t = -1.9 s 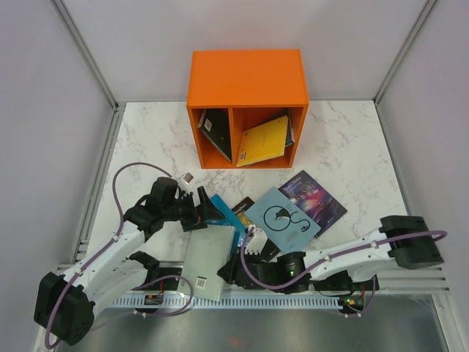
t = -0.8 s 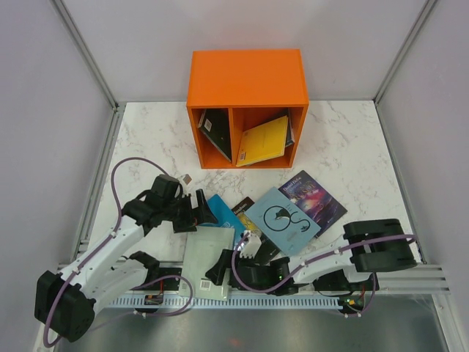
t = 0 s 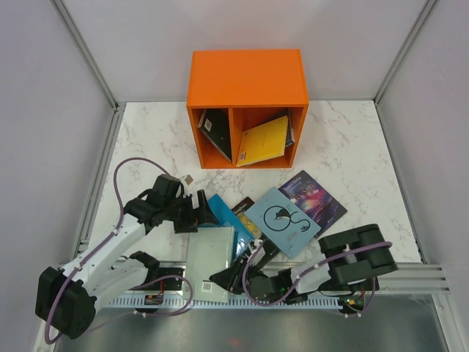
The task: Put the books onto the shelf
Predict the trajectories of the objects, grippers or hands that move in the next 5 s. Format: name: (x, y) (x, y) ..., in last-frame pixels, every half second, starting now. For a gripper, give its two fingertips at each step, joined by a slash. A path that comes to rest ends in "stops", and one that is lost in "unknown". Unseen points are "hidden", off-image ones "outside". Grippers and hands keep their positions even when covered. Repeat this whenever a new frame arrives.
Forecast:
pale grey-green book: (209, 263) (247, 224) (279, 165) (287, 133) (273, 132) (282, 128) (274, 126) (272, 129) (272, 134) (273, 138) (274, 138)
dark green book with barcode: (216, 133) (216, 133) (218, 133) (223, 134) (223, 134) (223, 134) (223, 134) (224, 135) stops
dark navy book: (273, 135) (273, 135) (274, 133) (275, 131) (276, 131) (276, 131) (276, 129) (277, 128) stops
robot's left gripper: (198, 229)/(217, 223) (197, 212)/(217, 208) (196, 215)/(216, 211) stops
robot's right gripper: (211, 277)/(214, 278) (243, 240)/(247, 240) (275, 172)/(279, 175) (274, 152)/(278, 155) (261, 148)/(265, 150) (274, 136)/(278, 139) (263, 137)/(266, 139) (261, 133)/(267, 140) (266, 132)/(279, 149) (286, 155)/(292, 160) (284, 156)/(284, 156)

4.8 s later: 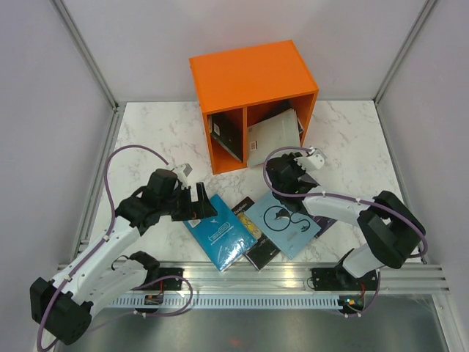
pale grey-green book: (273, 138) (274, 137) (275, 137) (275, 133) (274, 127) (276, 121) (276, 121) (276, 122) stops
robot's right gripper: (287, 156)/(287, 156) (280, 156)/(296, 167) (297, 163)/(297, 163) (285, 160)/(285, 160) (279, 160)/(279, 160) (284, 150)/(284, 150) (284, 149)/(284, 149) (289, 142)/(289, 142) (236, 160)/(236, 160) (243, 146)/(243, 146) (263, 145)/(263, 145)

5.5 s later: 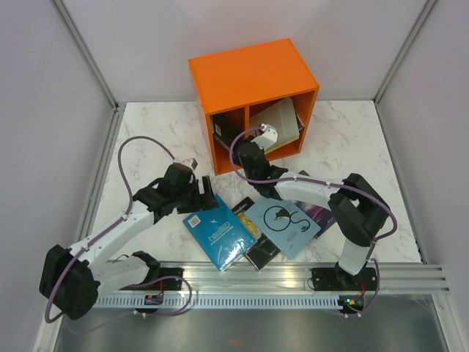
pale grey-green book: (275, 125) (275, 124) (274, 124) (273, 123) (269, 125) (266, 125) stops
dark green book with barcode: (228, 136) (228, 135) (227, 135) (226, 133) (222, 131) (220, 129) (220, 129) (219, 129) (217, 128) stops
dark navy book: (279, 125) (279, 125) (279, 125) (277, 125) (274, 128) (272, 130) (272, 130) (271, 132) stops
robot's left gripper: (198, 207)/(217, 204) (218, 164)/(221, 164) (196, 150)/(222, 150) (198, 140)/(215, 140) (198, 135)/(203, 135) (199, 135)/(203, 136) (198, 136)/(203, 136) (196, 140)/(211, 140) (179, 164)/(204, 159) (186, 200)/(207, 196) (181, 205)/(202, 201)
robot's right gripper: (237, 146)/(237, 146) (232, 134)/(232, 134) (232, 135)/(232, 135) (238, 144)/(238, 144) (232, 148)/(232, 148) (235, 145)/(235, 145) (266, 141)/(266, 141) (248, 164)/(250, 165) (259, 190)/(271, 193) (215, 170)/(219, 169) (230, 133)/(231, 133)

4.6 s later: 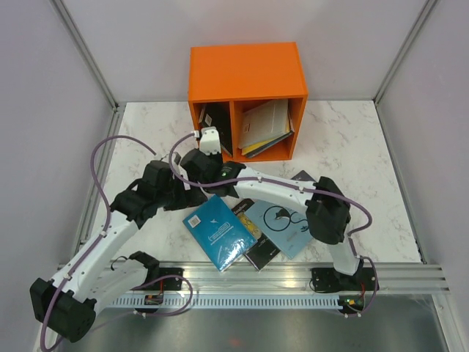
pale grey-green book: (264, 123) (264, 122) (272, 119) (277, 116) stops
bright blue book: (219, 232) (219, 232) (219, 232) (219, 232) (219, 232) (219, 232) (219, 232) (224, 229) (235, 227) (244, 217) (244, 206)
yellow book: (266, 131) (266, 131) (275, 129) (279, 129) stops
dark green book with barcode: (217, 128) (215, 127) (221, 129) (226, 130) stops
dark navy book: (270, 135) (270, 135) (279, 134) (284, 133) stops
robot's left gripper: (185, 202)/(206, 198) (181, 205)/(202, 201) (182, 207)/(204, 204) (183, 208)/(205, 206) (183, 208)/(205, 206) (185, 216)/(208, 212) (193, 242)/(211, 229) (214, 226)/(229, 211) (204, 221)/(221, 208) (208, 211)/(225, 202) (229, 195)/(236, 191)
robot's right gripper: (212, 162)/(216, 161) (230, 132)/(230, 132) (223, 129)/(245, 131) (232, 134)/(255, 136) (230, 153)/(257, 154) (237, 181)/(259, 182) (230, 224)/(250, 224) (225, 221)/(242, 223) (229, 228)/(233, 229) (248, 205)/(251, 207) (245, 203)/(246, 205)

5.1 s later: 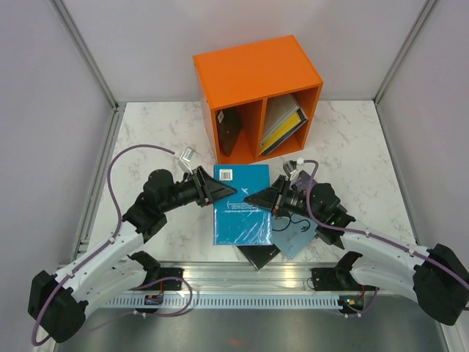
bright blue book: (243, 205) (239, 188) (224, 193) (234, 164) (239, 139) (244, 128) (232, 128) stops
robot's left gripper: (233, 192)/(236, 190) (229, 175)/(233, 174) (215, 187)/(221, 186) (230, 148)/(237, 147) (236, 118)/(243, 117) (245, 140)/(252, 140) (233, 133)/(239, 131) (236, 118)/(241, 115) (237, 126)/(245, 123) (232, 139)/(257, 133) (236, 195)/(257, 192)
robot's right gripper: (244, 200)/(244, 202) (237, 181)/(249, 186) (263, 199)/(279, 205) (269, 205)/(287, 211) (278, 218)/(296, 222) (280, 225)/(297, 227) (276, 225)/(294, 227) (275, 221)/(292, 223) (275, 218)/(292, 220) (275, 214)/(292, 216) (286, 198)/(304, 202)

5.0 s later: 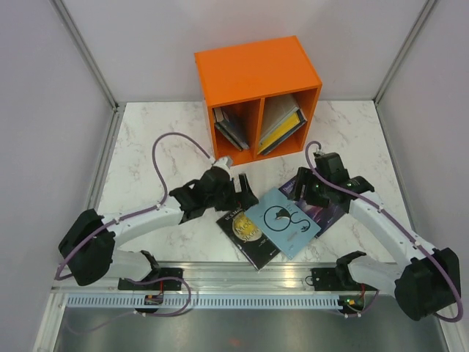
bright blue book: (234, 128) (234, 128) (234, 128) (234, 128) (233, 127) (231, 126) (230, 126) (227, 125) (224, 123) (225, 122) (230, 124)
light blue book with black drawing: (282, 222) (283, 221) (279, 218) (275, 216) (270, 208) (260, 179) (251, 150) (241, 124) (233, 122) (232, 120) (237, 123)
robot's left gripper: (236, 203)/(258, 200) (266, 235)/(285, 232) (264, 237)/(281, 228) (257, 231)/(268, 224) (266, 218)/(268, 217) (240, 190)/(242, 189) (241, 146)/(243, 145) (244, 128)/(246, 128) (234, 120)/(235, 119) (230, 115)/(237, 110) (233, 124)/(255, 113)
robot's right gripper: (289, 198)/(307, 202) (292, 212)/(308, 217) (284, 215)/(296, 220) (280, 233)/(291, 239) (281, 231)/(294, 237) (281, 211)/(294, 217) (284, 218)/(297, 224) (286, 229)/(300, 236) (287, 242)/(300, 249) (282, 238)/(294, 245) (283, 236)/(296, 243)

